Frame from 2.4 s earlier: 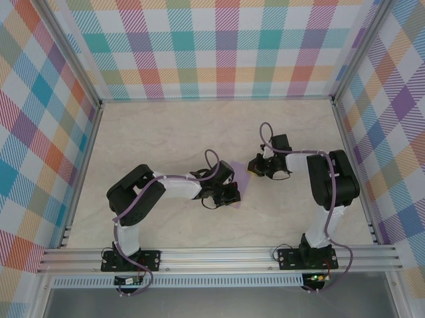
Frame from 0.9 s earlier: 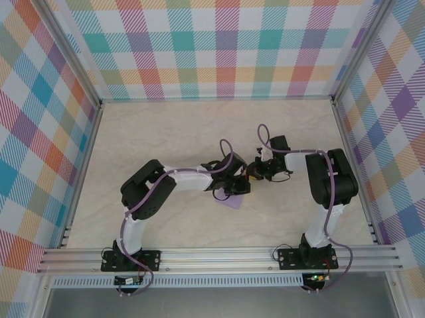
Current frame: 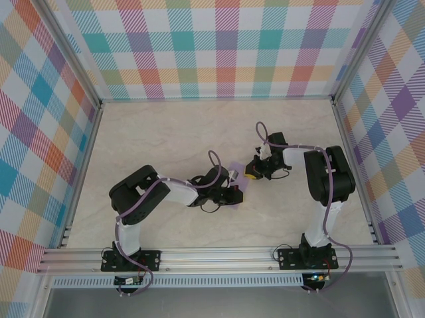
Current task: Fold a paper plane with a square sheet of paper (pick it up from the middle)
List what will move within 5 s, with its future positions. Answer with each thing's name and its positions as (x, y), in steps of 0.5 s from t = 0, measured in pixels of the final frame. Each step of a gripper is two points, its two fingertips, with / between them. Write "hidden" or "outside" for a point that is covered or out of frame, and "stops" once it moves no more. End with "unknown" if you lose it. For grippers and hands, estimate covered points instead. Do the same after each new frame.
robot's left gripper: (243, 200)/(243, 200) (239, 211)/(239, 211) (210, 175)/(223, 171) (165, 181)/(184, 170) (165, 183)/(183, 171) (163, 183)/(181, 170) (161, 187)/(179, 173) (161, 187)/(179, 174) (162, 187)/(180, 174) (164, 187)/(182, 174) (167, 187)/(184, 173)
robot's right gripper: (245, 175)/(245, 175) (245, 174)/(245, 174) (237, 162)/(245, 165) (224, 186)/(241, 187) (224, 191)/(237, 187) (212, 188)/(231, 183) (212, 199)/(233, 194) (214, 199)/(234, 194) (216, 199)/(233, 195) stops

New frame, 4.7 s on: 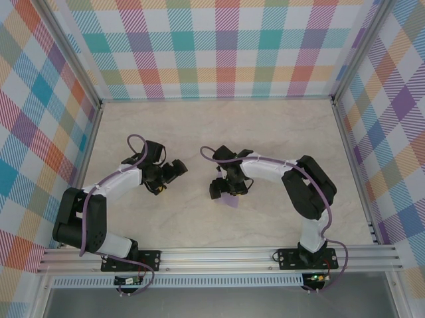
robot's left gripper: (166, 186)/(183, 173) (167, 187)/(184, 173) (169, 186)/(186, 173) (191, 181)/(198, 175) (215, 192)/(216, 191) (219, 196)/(219, 196) (219, 196)/(219, 196) (220, 196)/(222, 195) (224, 190)/(227, 188) stops
robot's right gripper: (216, 198)/(234, 195) (216, 196)/(234, 195) (217, 197)/(234, 195) (219, 195)/(234, 195) (220, 193)/(234, 195) (220, 186)/(235, 188) (230, 184)/(233, 184) (232, 191)/(234, 191) (231, 191)/(234, 192) (233, 184)/(240, 187) (229, 189)/(234, 191)

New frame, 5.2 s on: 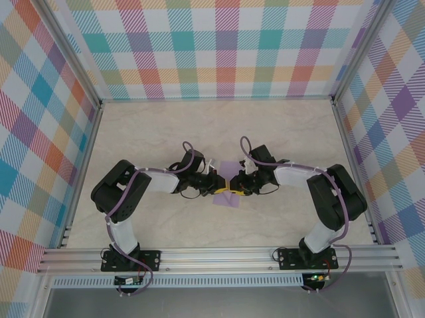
robot's right gripper: (229, 190)/(232, 191) (235, 189)/(235, 189) (238, 189)/(238, 189) (239, 187)/(239, 187) (239, 186)/(239, 186) (239, 187)/(239, 187) (238, 187)/(238, 187) (238, 187)/(238, 187) (238, 187)/(238, 187) (238, 187)/(239, 187) (240, 182)/(244, 183)

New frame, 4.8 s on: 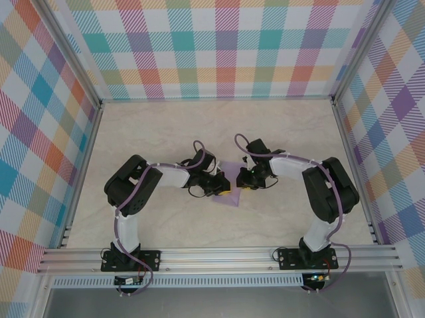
robot's left gripper: (231, 191)/(231, 191) (231, 192)/(231, 192) (230, 191)/(230, 191) (228, 188)/(228, 188) (215, 177)/(217, 176) (226, 178)/(226, 178) (225, 185)/(225, 185) stops
robot's right gripper: (239, 186)/(242, 187) (236, 183)/(237, 183) (236, 188)/(236, 188) (236, 188)/(236, 188) (236, 188)/(236, 188) (236, 188)/(236, 188) (236, 186)/(236, 186) (225, 192)/(225, 192) (228, 195)/(228, 195) (229, 196)/(229, 196) (231, 199)/(231, 199)

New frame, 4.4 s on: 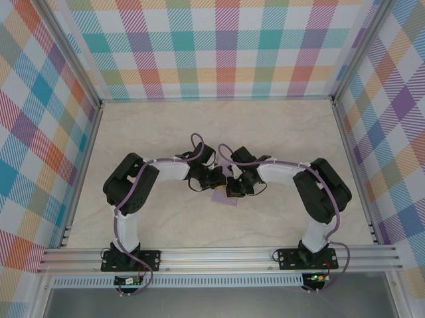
robot's right gripper: (228, 196)/(229, 196) (230, 198)/(230, 198) (237, 206)/(237, 206) (234, 191)/(235, 191) (236, 183)/(244, 185) (233, 184)/(239, 186) (236, 185)/(237, 185) (238, 183)/(241, 183) (230, 197)/(230, 197) (226, 195)/(226, 195) (232, 203)/(232, 203)

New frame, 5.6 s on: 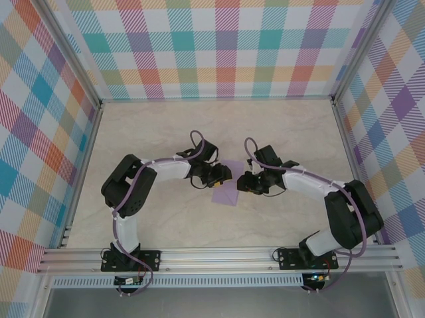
folded purple paper: (228, 182) (228, 181) (228, 179) (224, 176) (202, 167) (180, 159) (176, 159) (199, 172) (205, 174) stops
robot's left gripper: (222, 182)/(230, 179) (212, 187)/(224, 180) (220, 187)/(227, 182) (226, 185)/(231, 182) (228, 182)/(228, 182) (199, 152)/(199, 152) (184, 164)/(184, 164) (202, 176)/(206, 177) (215, 164)/(234, 165) (162, 175)/(182, 164) (153, 179)/(171, 165)
robot's right gripper: (238, 189)/(243, 190) (233, 183)/(237, 184) (237, 181)/(237, 181) (237, 181)/(239, 182) (245, 168)/(258, 174) (258, 164)/(280, 172) (263, 166)/(284, 175) (264, 167)/(286, 176) (260, 167)/(281, 177) (211, 169)/(223, 171) (188, 181)/(196, 181)

